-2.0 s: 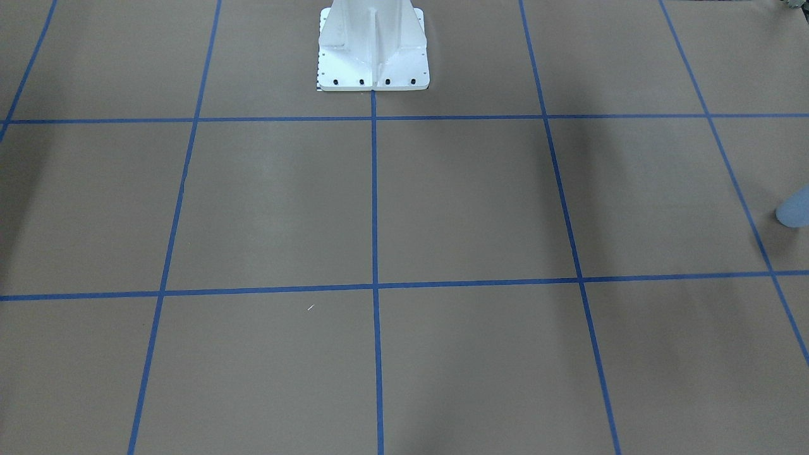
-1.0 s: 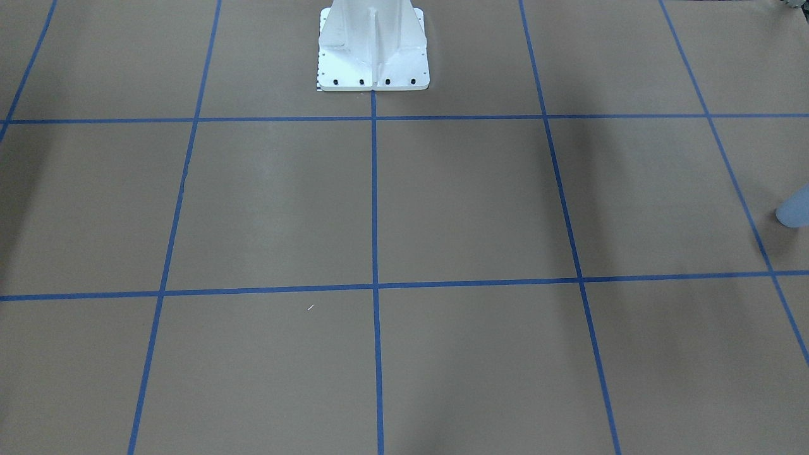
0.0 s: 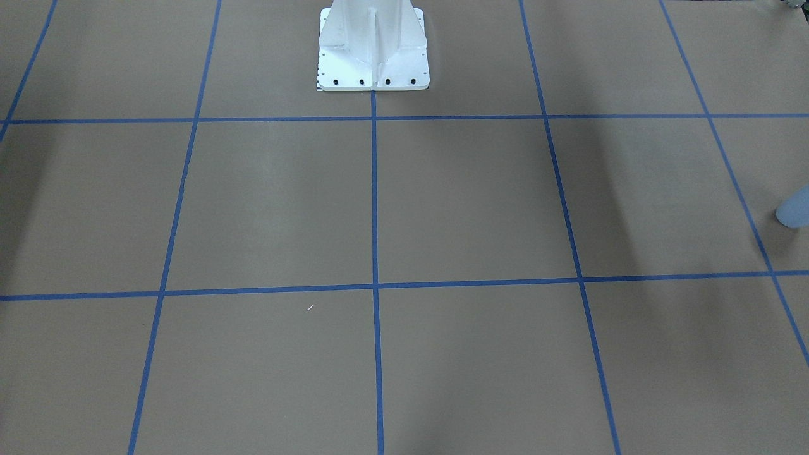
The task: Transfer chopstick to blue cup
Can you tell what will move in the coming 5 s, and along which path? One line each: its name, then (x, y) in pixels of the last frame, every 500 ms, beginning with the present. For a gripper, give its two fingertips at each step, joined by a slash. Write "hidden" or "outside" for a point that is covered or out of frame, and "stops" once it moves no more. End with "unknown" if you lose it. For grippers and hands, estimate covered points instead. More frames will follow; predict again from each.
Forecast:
blue cup: (799, 206) (799, 206) (799, 206) (799, 206) (799, 206) (798, 206) (796, 205) (794, 205) (796, 239) (697, 247) (539, 239)
robot's left gripper: outside outside outside outside outside outside outside outside outside (769, 264)/(766, 265) (566, 244)/(563, 245)

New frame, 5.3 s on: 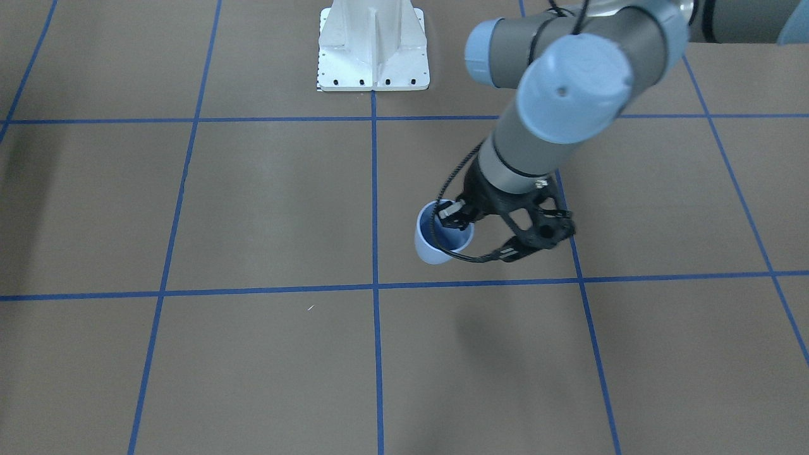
blue cup: (442, 234) (415, 232) (387, 230) (376, 226) stops
robot's left gripper: (460, 221)/(458, 222) (408, 213)/(405, 214) (401, 222)/(398, 223) (396, 218)/(394, 218) (392, 215)/(383, 218) (421, 211)/(374, 225) (511, 214)/(462, 229) (550, 210)/(500, 224) (566, 211)/(516, 226) (574, 208)/(524, 222) (579, 194)/(529, 207)

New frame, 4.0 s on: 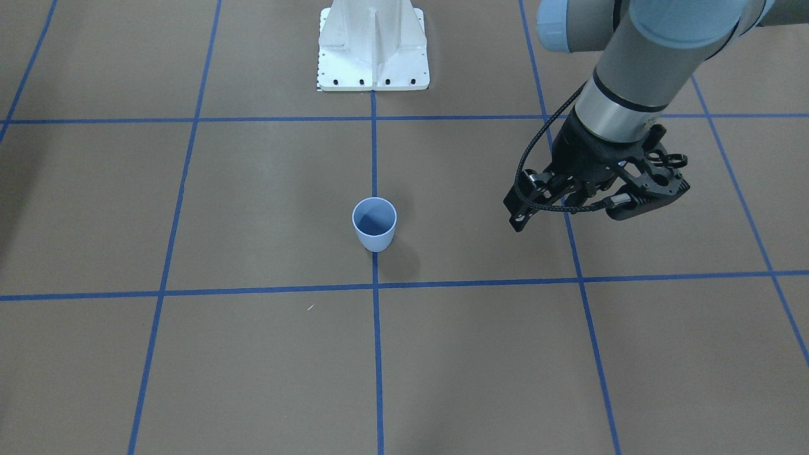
robot's left gripper: (567, 211)/(516, 226) (574, 207)/(524, 222) (579, 193)/(529, 205) (581, 183)/(531, 194) (583, 174)/(533, 184) (593, 170)/(542, 181) (603, 168)/(552, 180) (604, 169)/(553, 181) (603, 170)/(553, 182) (608, 171)/(559, 184) (618, 172)/(571, 187)

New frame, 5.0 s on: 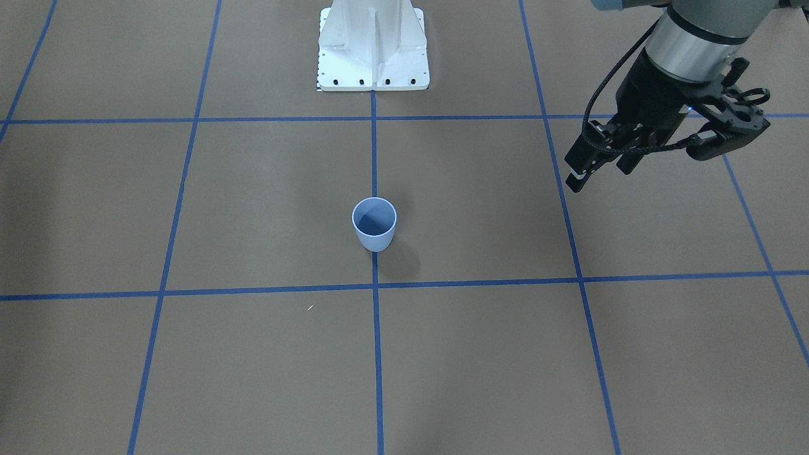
pink chopstick: hidden hidden hidden (270, 177) (338, 149) (356, 158) (372, 167) (373, 177) (375, 187) stops
robot's left gripper: (620, 172)/(573, 187) (689, 182)/(640, 194) (732, 195)/(682, 206) (737, 192)/(688, 204) (740, 194)/(693, 207) (741, 200)/(694, 213) (744, 202)/(697, 214) (744, 202)/(698, 214) (746, 202)/(699, 214) (750, 201)/(703, 213) (794, 205)/(745, 211)
robot's right gripper: outside outside (97, 131)/(90, 131) (272, 104)/(267, 104) (339, 86)/(334, 85) (361, 97)/(356, 96) (376, 114)/(371, 114) (374, 129)/(369, 129) (377, 141)/(371, 140) (372, 155)/(329, 150) (239, 205)/(183, 203)

